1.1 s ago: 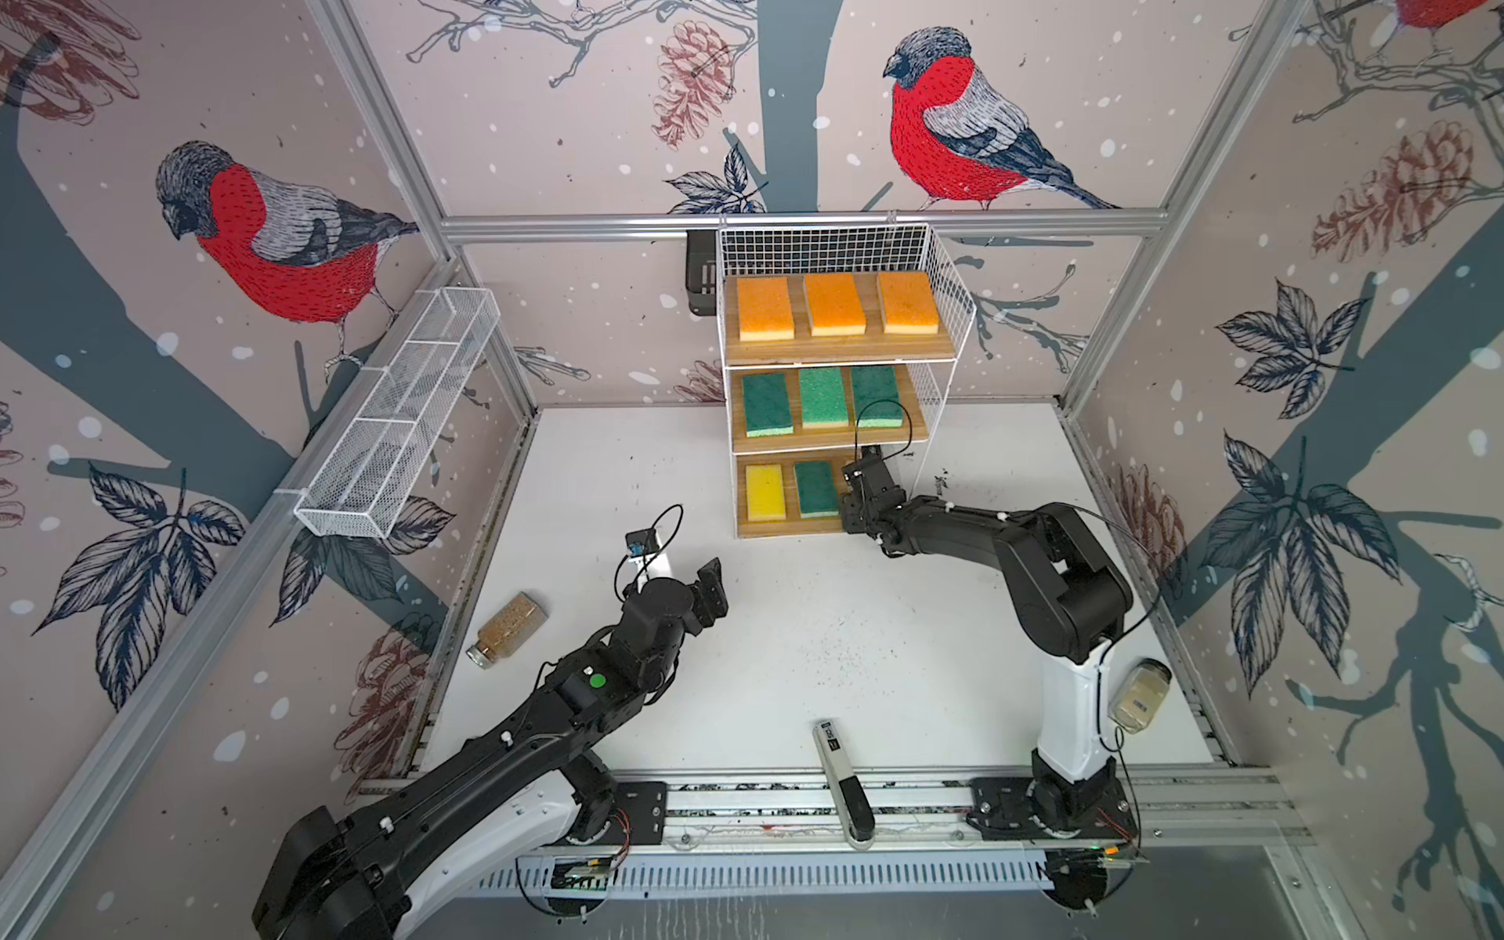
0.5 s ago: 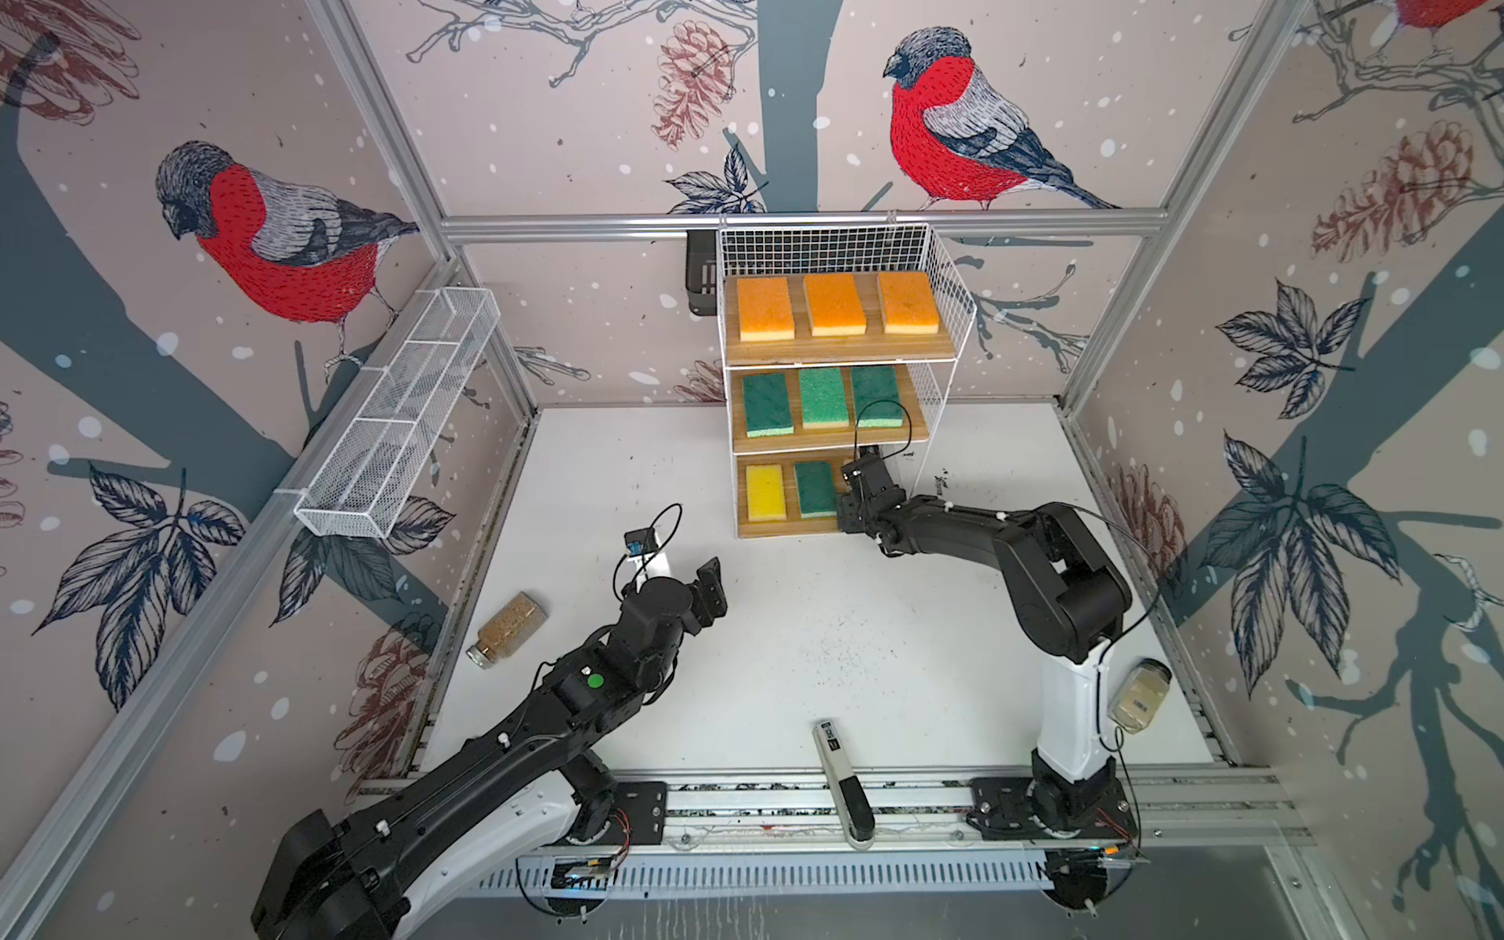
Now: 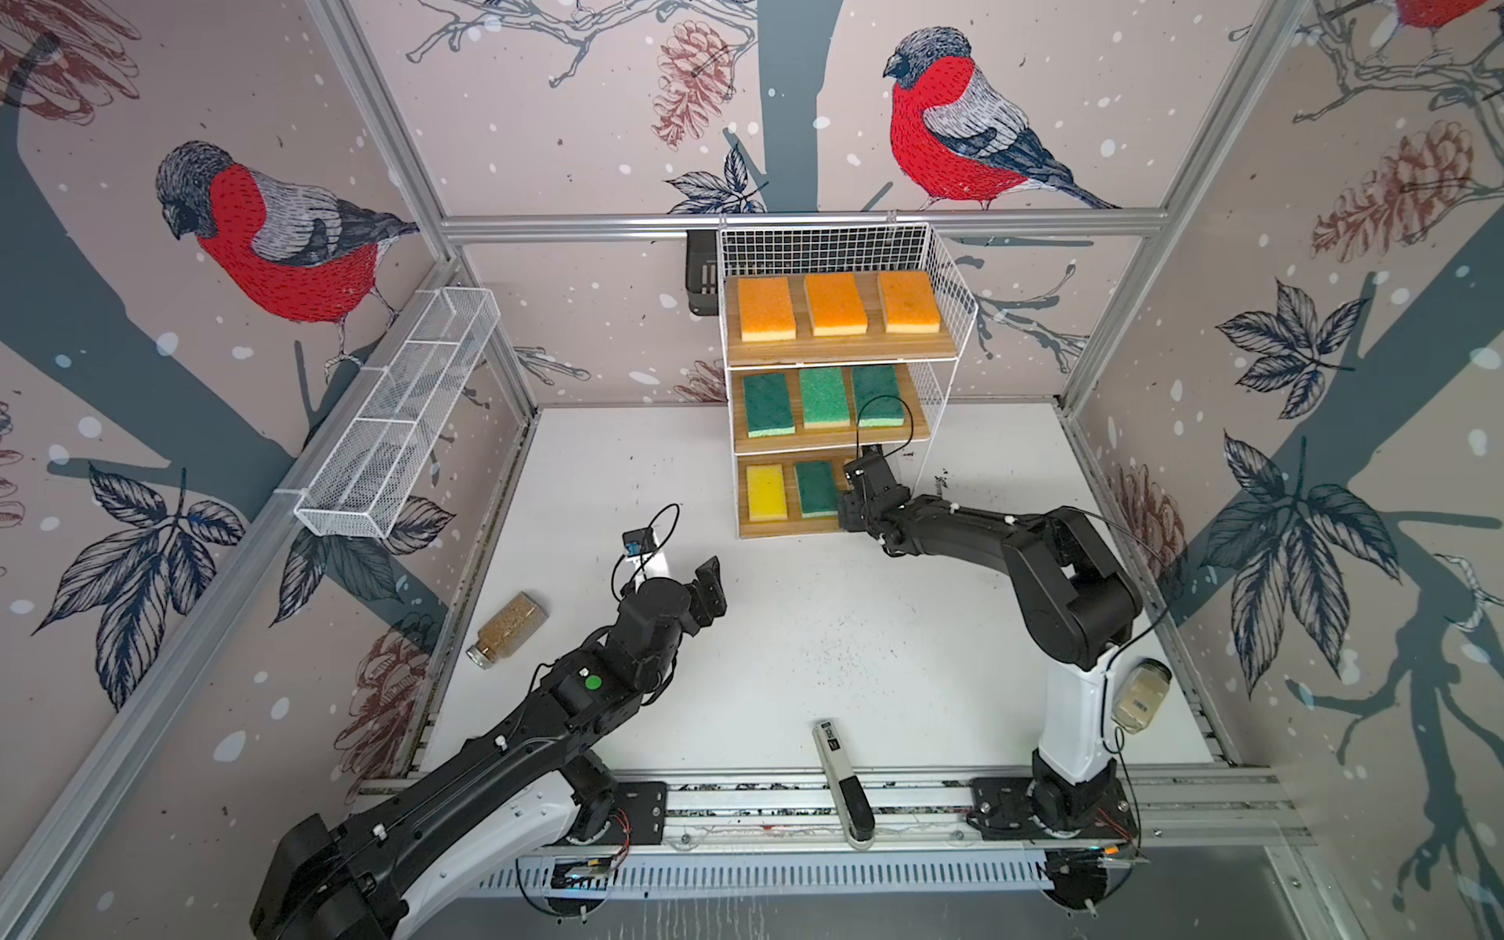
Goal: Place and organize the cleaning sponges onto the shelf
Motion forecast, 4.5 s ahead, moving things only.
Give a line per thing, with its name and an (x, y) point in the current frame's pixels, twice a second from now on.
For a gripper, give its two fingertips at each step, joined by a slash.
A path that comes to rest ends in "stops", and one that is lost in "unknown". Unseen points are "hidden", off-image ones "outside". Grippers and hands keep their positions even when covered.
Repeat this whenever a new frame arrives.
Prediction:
robot's left gripper: (666, 570)/(716, 561) (666, 572)/(716, 562) (656, 573)/(707, 564) (642, 566)/(697, 555) (647, 551)/(709, 540) (611, 533)/(670, 517) (587, 535)/(642, 519) (575, 536)/(632, 524) (571, 528)/(627, 516) (563, 546)/(621, 532)
robot's right gripper: (847, 503)/(889, 499) (847, 501)/(892, 499) (846, 512)/(895, 508) (874, 529)/(933, 523) (934, 524)/(999, 526) (990, 515)/(1052, 534) (1043, 527)/(1102, 559) (1034, 523)/(1092, 550) (1024, 516)/(1082, 539) (993, 521)/(1052, 532)

